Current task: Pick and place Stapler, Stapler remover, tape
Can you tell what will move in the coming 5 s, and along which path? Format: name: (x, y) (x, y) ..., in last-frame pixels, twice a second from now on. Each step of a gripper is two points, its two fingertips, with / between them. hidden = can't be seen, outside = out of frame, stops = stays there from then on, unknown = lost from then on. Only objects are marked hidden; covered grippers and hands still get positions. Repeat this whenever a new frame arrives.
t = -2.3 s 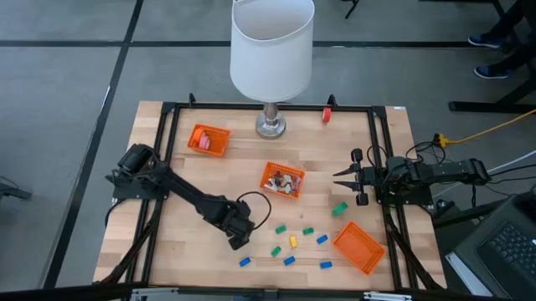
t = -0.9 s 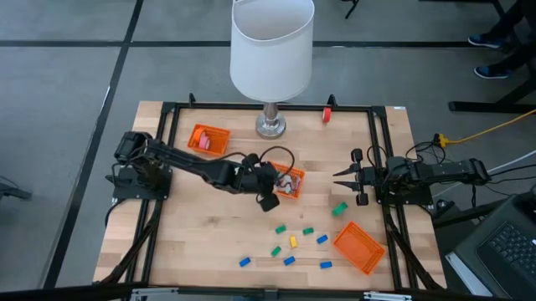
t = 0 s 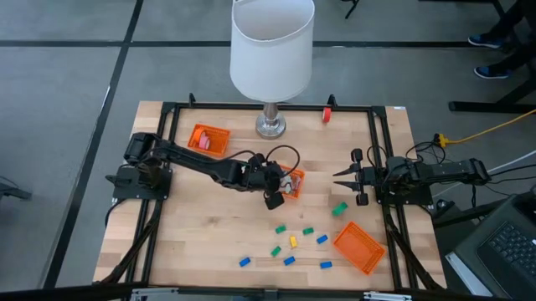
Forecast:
orange basket with staplers and staple removers: (282, 181) (282, 181) (282, 181) (282, 181) (282, 181) (282, 181) (282, 180) (276, 174) (275, 171) (275, 169) (277, 164)
robot's left gripper: (279, 178)/(280, 181) (281, 181)/(283, 185) (280, 179)/(283, 186) (271, 198)/(273, 206) (278, 202)/(278, 213) (285, 205)/(285, 217) (294, 196)/(294, 208) (295, 186)/(294, 196) (286, 181)/(287, 187) (280, 184)/(280, 184) (291, 173)/(291, 173)

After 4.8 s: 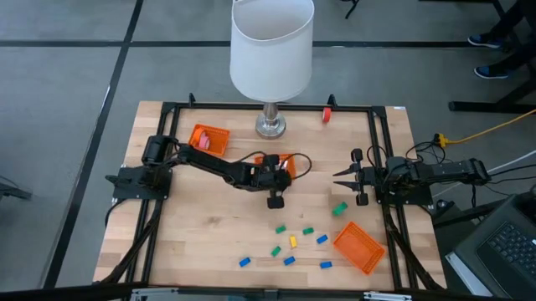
orange basket with staplers and staple removers: (276, 168) (279, 159) (282, 149) stops
robot's left gripper: (287, 180)/(287, 180) (295, 159)/(295, 159) (293, 155)/(293, 155) (298, 150)/(299, 156) (280, 160)/(280, 167) (253, 149)/(255, 156) (248, 165)/(249, 173) (246, 171)/(247, 178) (246, 168)/(247, 176) stops
robot's right gripper: (333, 182)/(333, 176) (333, 182)/(333, 176) (333, 182)/(333, 176) (333, 182)/(333, 176) (333, 182)/(333, 176) (333, 182)/(333, 176) (333, 182)/(333, 176) (339, 176)/(337, 171) (340, 154)/(340, 151) (340, 127)/(343, 124) (336, 106)/(341, 104)

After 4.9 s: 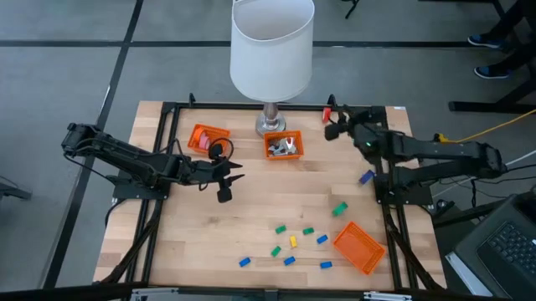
red tape roll: (327, 115) (327, 115) (327, 115) hidden hidden hidden (316, 127) (294, 154) (282, 170) (277, 176) (260, 168)
robot's left gripper: (243, 167)/(244, 175) (242, 167)/(243, 175) (242, 167)/(243, 175) (241, 165)/(243, 173) (241, 165)/(243, 172) (241, 165)/(243, 172) (242, 164)/(245, 171) (249, 163)/(252, 172) (264, 167)/(266, 181) (273, 174)/(274, 187) (271, 176)/(271, 182)
robot's right gripper: (338, 107)/(344, 105) (328, 113)/(332, 112) (328, 114)/(339, 111) (321, 115)/(333, 112) (323, 117)/(333, 114) (324, 119)/(328, 117) (317, 129)/(321, 126) (295, 163)/(296, 158) (282, 179)/(282, 172) (278, 184)/(278, 177) (278, 187)/(278, 174)

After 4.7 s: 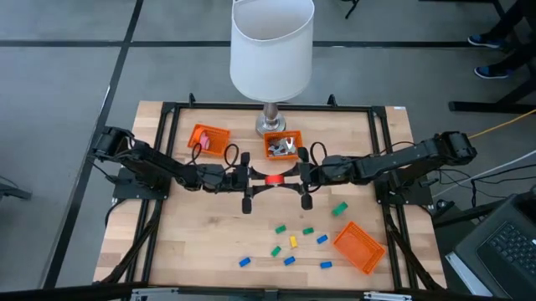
red tape roll: (275, 179) (250, 161) (224, 143) hidden hidden hidden hidden (214, 140) stops
robot's left gripper: (273, 179)/(274, 185) (261, 165)/(263, 170) (221, 146)/(224, 149) (213, 141)/(217, 143) (208, 142)/(215, 145) (209, 137)/(217, 141) (231, 135)/(238, 143) (241, 147)/(245, 157) (242, 151)/(246, 160) stops
robot's right gripper: (278, 184)/(278, 177) (279, 187)/(279, 174) (279, 186)/(280, 174) (280, 187)/(280, 174) (280, 187)/(280, 174) (282, 187)/(283, 175) (318, 193)/(320, 181) (355, 186)/(350, 175) (367, 182)/(360, 172) stops

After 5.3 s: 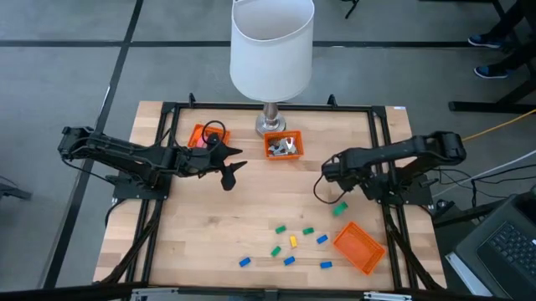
blue tape roll: (367, 176) (368, 176) hidden (307, 167) (294, 170) (281, 173) (271, 175) (270, 172) (261, 160) (233, 143) (221, 136)
robot's left gripper: (243, 152)/(247, 161) (242, 152)/(246, 162) (242, 152)/(246, 162) (243, 152)/(247, 162) (258, 156)/(261, 167) (264, 166)/(265, 177) (266, 170)/(266, 181) (267, 171)/(267, 177) (261, 163)/(262, 168) (229, 145)/(233, 148) (216, 139)/(220, 141)
robot's right gripper: (368, 182)/(363, 173) (369, 177)/(364, 169) (358, 177)/(356, 173) (308, 169)/(308, 163) (280, 164)/(280, 158) (274, 177)/(274, 171) (275, 179)/(275, 172) (275, 178)/(275, 172) (278, 177)/(279, 163) (281, 178)/(283, 165) (281, 177)/(283, 165)

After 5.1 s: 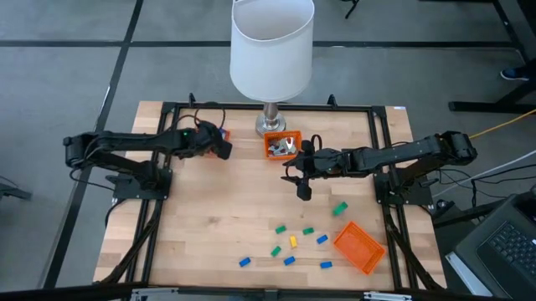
blue tape roll: (219, 135) hidden (219, 140) (219, 140) (219, 140) (219, 140) (213, 135) (219, 145) (221, 150) stops
robot's left gripper: (216, 140)/(220, 142) (215, 140)/(221, 143) (224, 139)/(231, 144) (217, 154)/(220, 162) (214, 152)/(215, 160) (211, 153)/(211, 156) (211, 147)/(211, 147) (218, 157)/(218, 157) (220, 163)/(220, 164) (220, 161)/(220, 164) (222, 158)/(223, 163)
robot's right gripper: (281, 177)/(283, 165) (281, 177)/(283, 165) (289, 184)/(290, 172) (302, 197)/(302, 186) stops

